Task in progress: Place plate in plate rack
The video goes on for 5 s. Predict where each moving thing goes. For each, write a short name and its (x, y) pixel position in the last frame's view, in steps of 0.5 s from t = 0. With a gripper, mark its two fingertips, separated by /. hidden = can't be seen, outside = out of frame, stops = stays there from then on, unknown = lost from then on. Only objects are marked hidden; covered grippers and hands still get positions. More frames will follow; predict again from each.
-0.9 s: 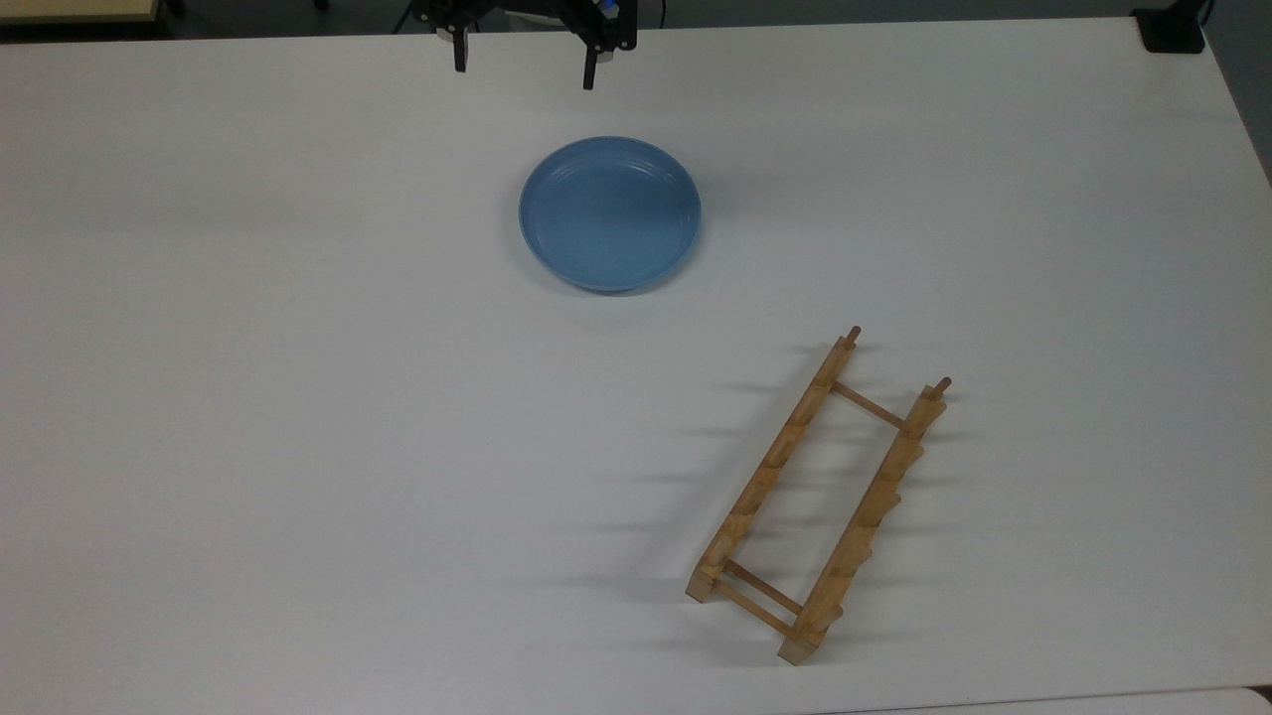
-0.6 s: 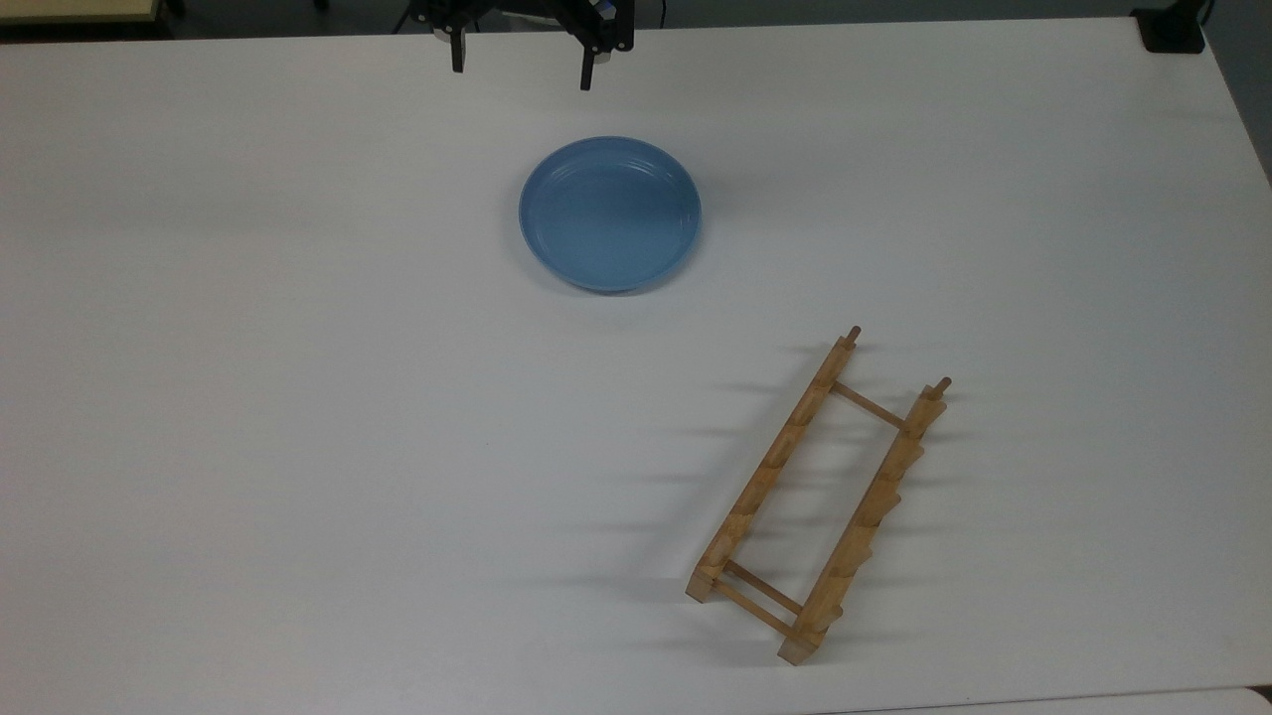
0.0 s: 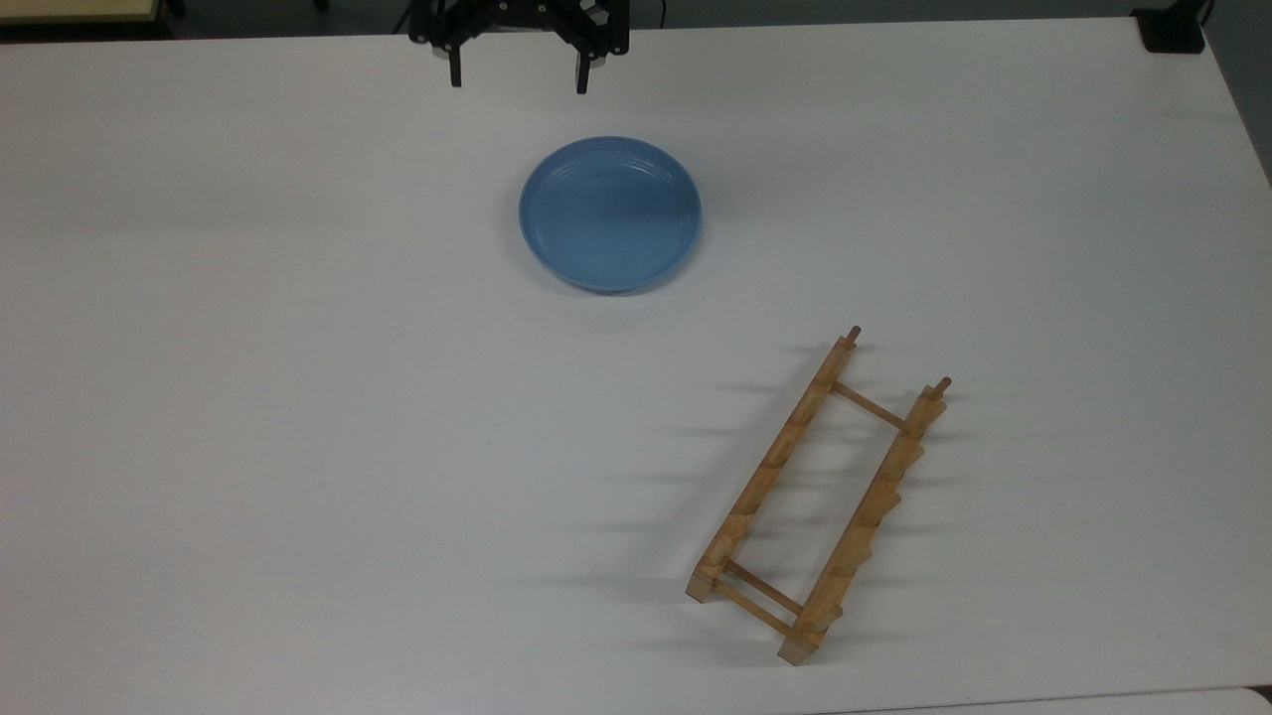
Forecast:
blue plate: (610, 214) (610, 215) (610, 217) (621, 238) (645, 231) (651, 242) (701, 246) (823, 310) (878, 354) (895, 368) (881, 374)
gripper: (462, 77)/(575, 85) (489, 205)/(577, 181) (511, 275)/(552, 260) (530, 271)/(534, 269) (551, 245)/(554, 244) (556, 255)/(559, 254) (581, 227)/(586, 226) (697, 249)/(702, 249) (780, 284)/(785, 285) (808, 303)/(812, 304) (805, 309)/(809, 311)

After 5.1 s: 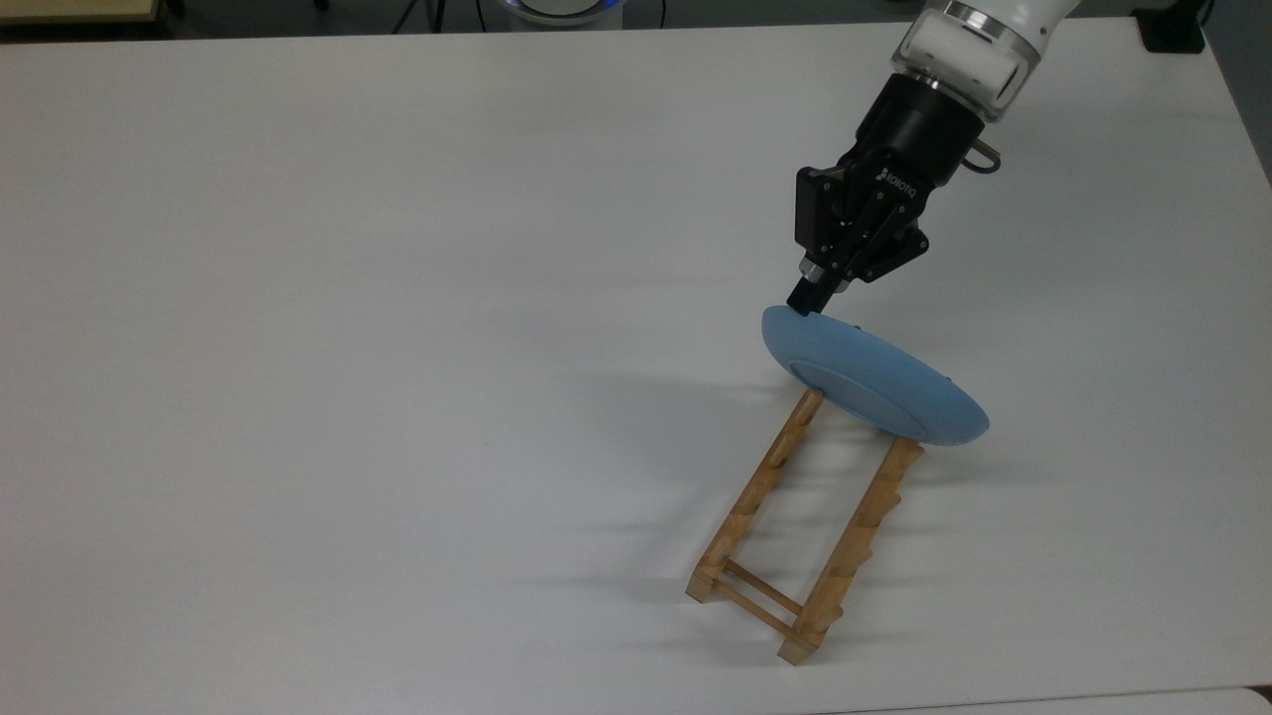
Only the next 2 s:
gripper: (800, 312)/(804, 314) (835, 305)/(841, 308) (835, 299)/(865, 314) (736, 216)/(845, 252) (506, 104)/(621, 123)

